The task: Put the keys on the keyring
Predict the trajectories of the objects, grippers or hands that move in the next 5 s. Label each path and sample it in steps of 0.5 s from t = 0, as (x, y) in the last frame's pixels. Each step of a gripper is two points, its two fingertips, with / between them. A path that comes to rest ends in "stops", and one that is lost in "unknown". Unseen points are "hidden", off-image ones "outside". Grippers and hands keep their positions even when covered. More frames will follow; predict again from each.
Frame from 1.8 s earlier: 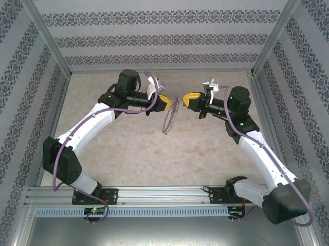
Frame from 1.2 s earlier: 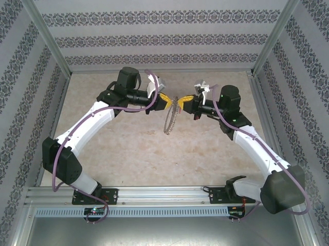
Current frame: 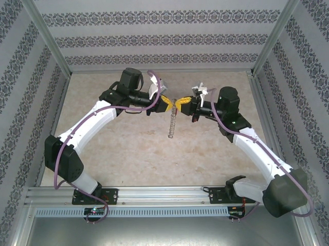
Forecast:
robot's right gripper: (176, 104)/(176, 104) (172, 103)/(172, 103) (172, 102)/(172, 102) (176, 102)/(176, 102) (178, 103)/(178, 103) (177, 105)/(177, 104) (182, 102)/(184, 97) (178, 103)/(179, 98) (178, 102)/(178, 98) stops

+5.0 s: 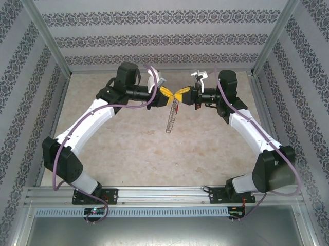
large metal keyring with small rings: (172, 114) (170, 100) (167, 99) (165, 105) (166, 104) (164, 104) (164, 104) (164, 105) (165, 105) (165, 104) (165, 101)
red-headed key: (177, 109) (174, 95) (171, 95) (168, 100) (170, 99) (169, 99) (168, 100) (168, 101) (168, 100) (169, 98) (170, 94)
robot's left gripper: (172, 96)/(173, 99) (162, 85)/(163, 90) (162, 87)/(162, 92) (163, 85)/(163, 90) (165, 86)/(165, 90) (165, 87)/(165, 89) (165, 88)/(165, 89) (164, 89)/(164, 91) (164, 89)/(164, 91) (166, 90)/(166, 90) (166, 86)/(166, 86)
robot's right gripper: (176, 95)/(176, 95) (173, 80)/(173, 80) (168, 82)/(168, 82) (166, 87)/(166, 87) (167, 86)/(167, 86) (166, 87)/(166, 87) (166, 87)/(166, 87) (166, 87)/(166, 87) (166, 87)/(166, 87) (167, 87)/(167, 84) (176, 89)/(178, 86)

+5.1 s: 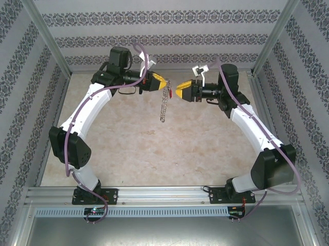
robot's right gripper: (176, 92)/(177, 89) (172, 92)/(173, 89) (171, 87)/(172, 84) (171, 86)/(171, 86) (166, 91)/(166, 91) (179, 89)/(180, 85) (173, 88)/(174, 84) (171, 86)/(171, 86) (168, 88)/(168, 88) (178, 86)/(179, 82) (172, 83)/(172, 79)

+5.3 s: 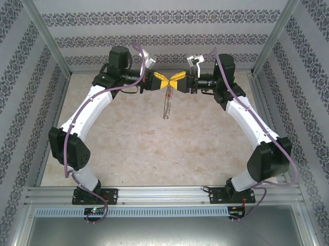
large metal keyring with small rings: (168, 99) (169, 100) (166, 99) (164, 98) (166, 103) (168, 105) (163, 105) (163, 105) (169, 101) stops
robot's left gripper: (168, 83)/(168, 83) (167, 82)/(167, 83) (158, 75)/(159, 81) (158, 81)/(158, 87) (159, 84)/(158, 89) (163, 87)/(162, 91) (165, 88)/(165, 91) (165, 90)/(165, 90) (169, 85)/(169, 85) stops
robot's right gripper: (170, 83)/(171, 80) (169, 82)/(169, 82) (174, 82)/(174, 81) (166, 83)/(166, 83) (168, 87)/(168, 87) (167, 88)/(167, 88) (167, 88)/(167, 88) (167, 89)/(167, 88) (177, 94)/(179, 88) (170, 101)/(172, 94) (170, 97)/(172, 91)

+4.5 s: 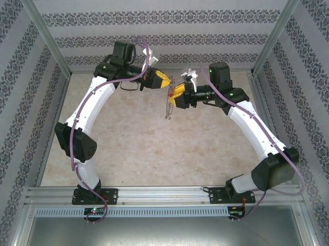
robot's left gripper: (169, 83)/(169, 83) (168, 84)/(168, 84) (168, 84)/(168, 84) (169, 84)/(169, 84) (169, 83)/(169, 83) (169, 83)/(169, 83) (169, 83)/(169, 83) (169, 82)/(169, 82) (160, 75)/(160, 81) (158, 80)/(158, 85) (162, 85)/(162, 90)
robot's right gripper: (170, 100)/(172, 94) (170, 97)/(172, 91) (171, 93)/(171, 93) (165, 96)/(166, 93) (179, 92)/(182, 87) (174, 84)/(176, 80) (171, 83)/(172, 81) (171, 83)/(171, 82) (173, 81)/(173, 81) (170, 86)/(170, 86) (169, 90)/(169, 90)

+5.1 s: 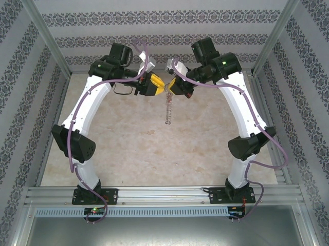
large metal keyring with small rings: (169, 104) (168, 106) (166, 107) (167, 107) (168, 106) (168, 107) (166, 104) (165, 106) (165, 106) (167, 103) (168, 97)

